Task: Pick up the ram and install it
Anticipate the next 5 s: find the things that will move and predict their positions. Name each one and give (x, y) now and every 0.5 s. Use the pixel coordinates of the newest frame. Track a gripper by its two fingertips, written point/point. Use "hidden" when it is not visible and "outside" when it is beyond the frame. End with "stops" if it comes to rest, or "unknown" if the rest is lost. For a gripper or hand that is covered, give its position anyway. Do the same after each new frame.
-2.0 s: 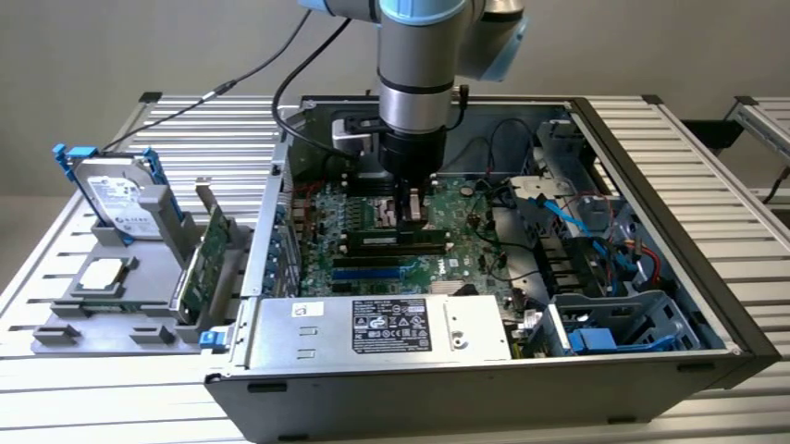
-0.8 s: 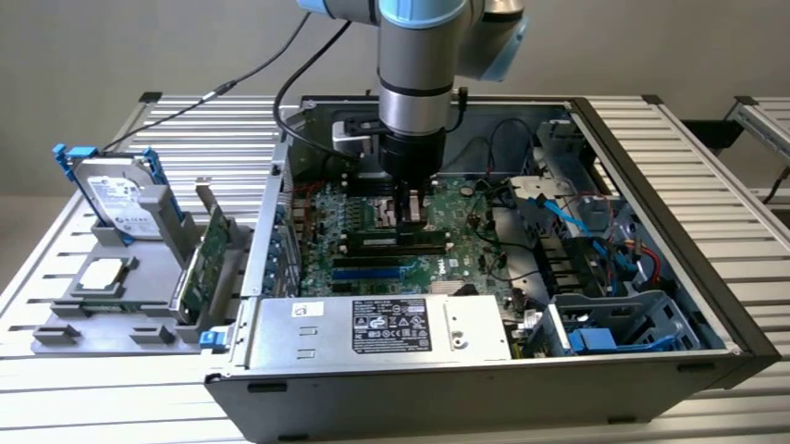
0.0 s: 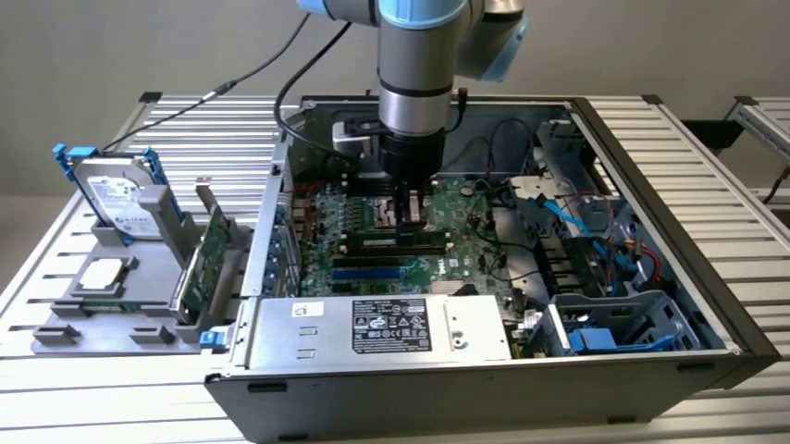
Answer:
gripper: (403, 240)/(403, 242) (403, 241)/(403, 243) (403, 242)/(403, 244) (402, 240)/(403, 247) (401, 234)/(404, 250) (400, 228)/(404, 245) (400, 221)/(403, 239) (399, 221)/(403, 238) (401, 228)/(402, 232) stops

